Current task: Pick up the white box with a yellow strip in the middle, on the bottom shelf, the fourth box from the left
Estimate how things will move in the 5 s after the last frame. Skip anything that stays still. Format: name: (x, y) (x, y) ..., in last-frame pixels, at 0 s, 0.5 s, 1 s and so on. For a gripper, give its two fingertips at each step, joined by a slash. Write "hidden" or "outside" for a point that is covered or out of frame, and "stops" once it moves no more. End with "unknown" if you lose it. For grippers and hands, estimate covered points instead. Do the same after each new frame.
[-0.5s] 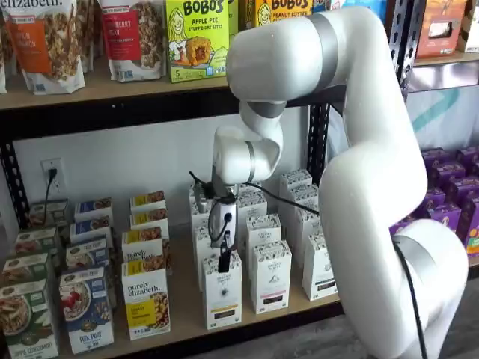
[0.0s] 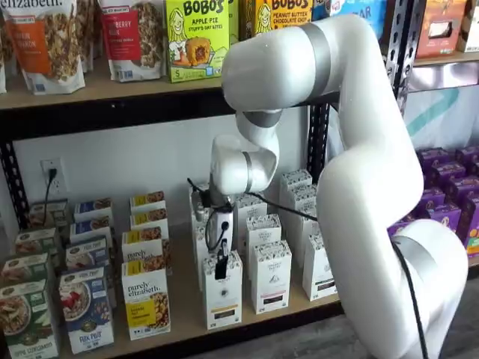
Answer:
gripper: (220, 275)/(213, 252) (219, 271)/(213, 249) (223, 267)/(217, 246) (226, 269)/(219, 249) (227, 272)/(221, 252) (228, 275)/(222, 255) (227, 279)/(221, 258) (227, 283)/(220, 262) (226, 282)/(220, 264) stops

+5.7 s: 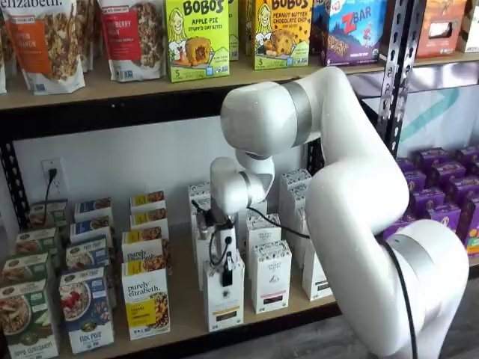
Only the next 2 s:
white box with yellow strip: (224, 292) (225, 297) (228, 303) (234, 311) (238, 314)
gripper: (226, 280)/(223, 269) (228, 282)/(225, 271) (231, 291)/(227, 278) (239, 297)/(234, 284) (243, 296)/(238, 282)

